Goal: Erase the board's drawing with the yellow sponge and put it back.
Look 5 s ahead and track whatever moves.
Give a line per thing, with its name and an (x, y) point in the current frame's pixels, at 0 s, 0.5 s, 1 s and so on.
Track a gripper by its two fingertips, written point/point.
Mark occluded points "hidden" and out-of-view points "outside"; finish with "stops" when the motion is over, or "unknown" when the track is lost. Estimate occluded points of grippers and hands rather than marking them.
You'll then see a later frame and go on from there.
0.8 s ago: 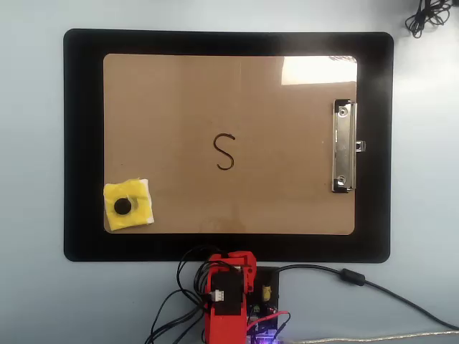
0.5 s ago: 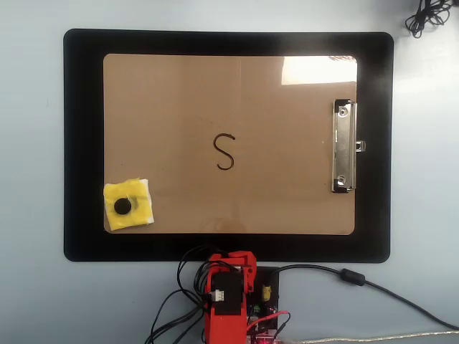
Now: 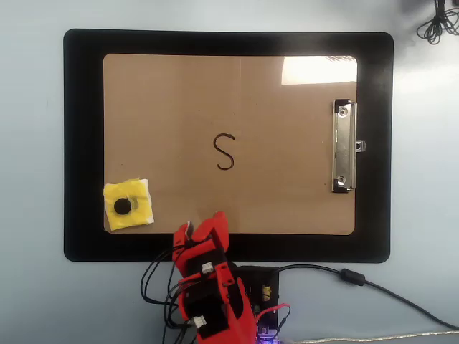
yellow sponge with black knob: (128, 204) (128, 204) (128, 204) (128, 204) (128, 203) (133, 206) (172, 201) (223, 186) (229, 170) (235, 144) (236, 134)
red robot gripper: (189, 223)/(219, 213) (145, 216)/(173, 199) (110, 208)/(135, 187) (108, 203)/(126, 185) (108, 202)/(126, 184) (114, 202)/(129, 187) (156, 190)/(168, 183) (216, 169)/(230, 169) (224, 153)/(236, 153) (229, 127)/(241, 128) (230, 118)/(242, 118)

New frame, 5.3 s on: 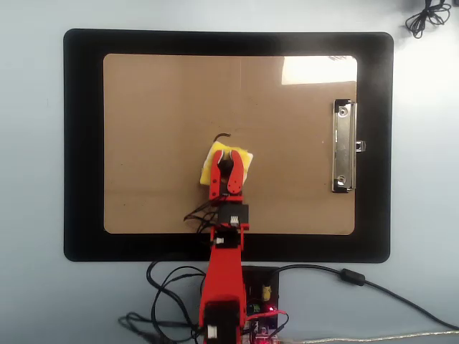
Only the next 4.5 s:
yellow sponge with black knob: (227, 167) (224, 161) (222, 124) (212, 139) (196, 147) (180, 168) (164, 188) (137, 200) (127, 208) (127, 209)
red robot gripper: (220, 150)/(233, 150) (217, 145)/(230, 145) (215, 108)/(228, 107) (203, 123)/(216, 122) (185, 130)/(199, 128) (168, 150)/(182, 147) (151, 171)/(166, 166) (115, 186)/(133, 177) (99, 197)/(129, 182) (179, 230)/(200, 222)

